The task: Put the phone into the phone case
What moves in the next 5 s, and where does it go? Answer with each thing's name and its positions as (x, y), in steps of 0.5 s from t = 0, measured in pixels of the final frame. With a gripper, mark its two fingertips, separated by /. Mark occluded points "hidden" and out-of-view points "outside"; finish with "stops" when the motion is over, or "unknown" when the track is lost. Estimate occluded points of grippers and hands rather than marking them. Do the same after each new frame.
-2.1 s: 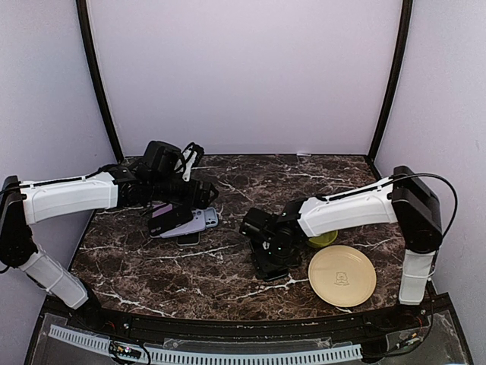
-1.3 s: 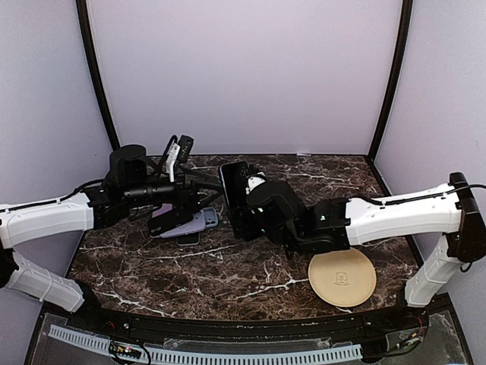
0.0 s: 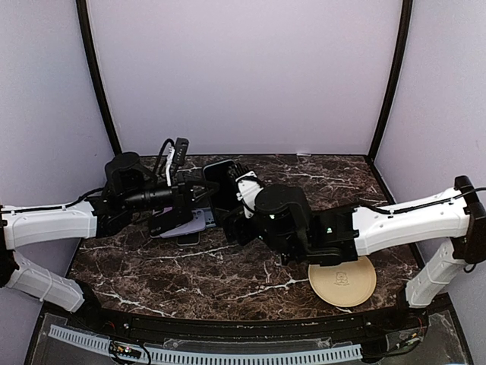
black phone in dark case: (224, 193) (233, 225) (236, 242) (236, 245) (237, 238) (237, 230) (235, 229) (233, 227) (234, 230) (235, 234) (236, 237)
left gripper: (219, 189)/(217, 184) (229, 223)/(227, 219) (229, 239)/(229, 235) (229, 242)/(230, 238) (230, 242)/(228, 230) (231, 239)/(225, 220) (229, 237)/(223, 214) (227, 235)/(221, 208) (228, 233)/(223, 213) (229, 231)/(227, 222) (229, 231)/(229, 227)
right gripper: (215, 213)/(238, 195) (243, 213)/(241, 204) (230, 232)/(229, 227) (228, 233)/(228, 227) (233, 225)/(232, 220) (238, 219)/(237, 214) (241, 219)/(240, 215) (244, 220)/(243, 215) (237, 220)/(237, 216) (228, 221)/(227, 216) (226, 221)/(225, 217)

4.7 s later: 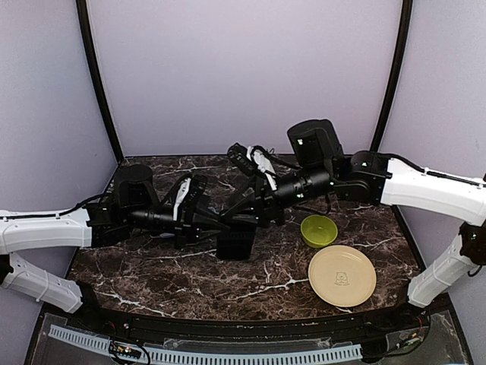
black phone in dark case: (236, 236) (236, 238) (236, 239) (236, 241) (237, 243) (239, 242) (235, 230) (232, 218) (242, 220) (268, 222) (274, 226)
left gripper: (229, 230)/(229, 226) (229, 231)/(229, 228) (229, 233)/(229, 229) (229, 234)/(229, 230) (229, 233)/(230, 229) (230, 228)/(230, 224) (223, 218)/(222, 214) (217, 205)/(216, 198) (217, 201)/(216, 182) (207, 188)/(210, 181) (207, 189)/(210, 182)
right gripper: (223, 221)/(222, 217) (229, 222)/(228, 217) (234, 222)/(233, 218) (235, 224)/(234, 220) (235, 227)/(234, 222) (240, 228)/(239, 224) (248, 229)/(247, 225) (240, 223)/(239, 220) (248, 222)/(247, 218) (273, 221)/(273, 216) (280, 224)/(281, 218)

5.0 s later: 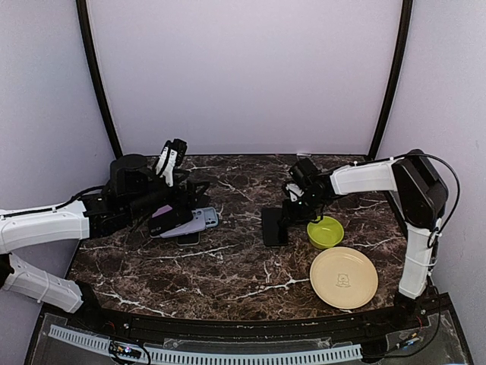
bare black phone: (189, 198) (189, 198) (189, 198) (189, 198) (203, 200) (240, 212) (250, 215) (250, 215) (246, 218) (242, 220) (241, 221)
light blue phone case: (196, 219) (196, 219) (196, 219) (196, 219) (196, 219) (198, 227) stops
left gripper: (207, 189)/(210, 182) (193, 185)/(195, 177) (180, 181)/(181, 171) (180, 190)/(183, 184) (192, 203)/(198, 200) (225, 224)/(233, 216) (225, 219)/(232, 212) (189, 198)/(196, 191) (173, 205)/(178, 198) (158, 213)/(161, 207) (152, 219)/(155, 212)
right gripper: (281, 225)/(282, 218) (281, 219)/(279, 213) (280, 213)/(275, 207) (280, 211)/(274, 205) (279, 213)/(273, 206) (280, 216)/(274, 210) (258, 207)/(252, 201) (260, 199)/(254, 194) (261, 209)/(255, 205) (262, 220)/(256, 216) (263, 222)/(257, 218)

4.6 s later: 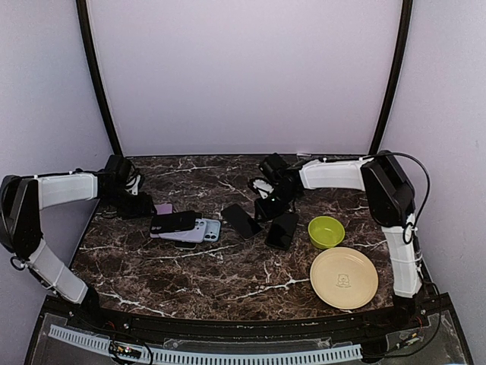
black phone case: (173, 222) (173, 222) (173, 222) (172, 221) (175, 221) (175, 222) (175, 219) (176, 219) (176, 218) (179, 205) (209, 184)
lavender phone case: (183, 230) (183, 230) (183, 230) (183, 229) (185, 228) (186, 228) (188, 227) (189, 227) (190, 231) (193, 233) (195, 233)
light blue phone case: (198, 229) (198, 229) (198, 229) (198, 228) (200, 227) (201, 227) (203, 227) (203, 227) (205, 230) (209, 236) (210, 238)
left gripper: (153, 215)/(156, 209) (152, 220)/(154, 213) (151, 225)/(153, 218) (150, 229)/(151, 221) (151, 230)/(153, 222) (152, 231)/(153, 224) (154, 230)/(155, 223) (156, 231)/(157, 224) (156, 231)/(158, 224) (156, 225)/(158, 218) (156, 218)/(159, 212)
right gripper: (262, 221)/(256, 217) (263, 223)/(257, 218) (264, 224)/(258, 220) (265, 226)/(259, 221) (265, 226)/(259, 221) (265, 226)/(259, 221) (262, 225)/(256, 220) (218, 205)/(215, 200) (195, 210)/(193, 204) (190, 204)/(188, 199) (218, 189)/(216, 183)

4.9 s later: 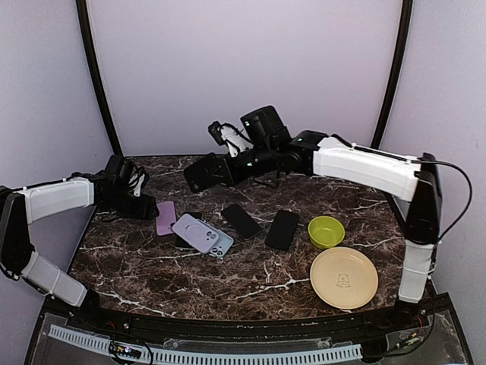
black phone case: (204, 173) (221, 216) (238, 259) (249, 285) (253, 285) (255, 285) stops
left gripper: (156, 217)/(159, 211) (158, 219)/(161, 213) (160, 220)/(164, 214) (162, 221)/(166, 215) (164, 222)/(167, 216) (166, 217)/(170, 211) (169, 209)/(175, 201) (172, 202)/(179, 194) (173, 204)/(179, 196) (173, 206)/(180, 198) (174, 207)/(181, 200)
right gripper: (214, 178)/(213, 172) (229, 222)/(227, 215) (244, 266)/(240, 259) (256, 276)/(250, 267) (258, 274)/(250, 265) (254, 262)/(245, 253) (246, 235)/(236, 226) (239, 214)/(228, 204) (239, 218)/(226, 209) (239, 223)/(224, 214) (240, 233)/(229, 224)

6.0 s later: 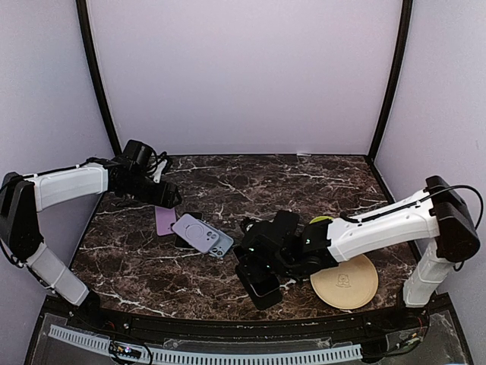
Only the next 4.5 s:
bare black phone: (257, 271) (258, 279) (258, 282) stops
right gripper: (247, 277)/(268, 268) (248, 284)/(270, 277) (248, 288)/(266, 283) (247, 291)/(258, 288) (254, 291)/(261, 288) (261, 297)/(268, 294) (261, 306)/(267, 303) (268, 297)/(275, 294) (274, 298)/(280, 296) (268, 292)/(274, 290)

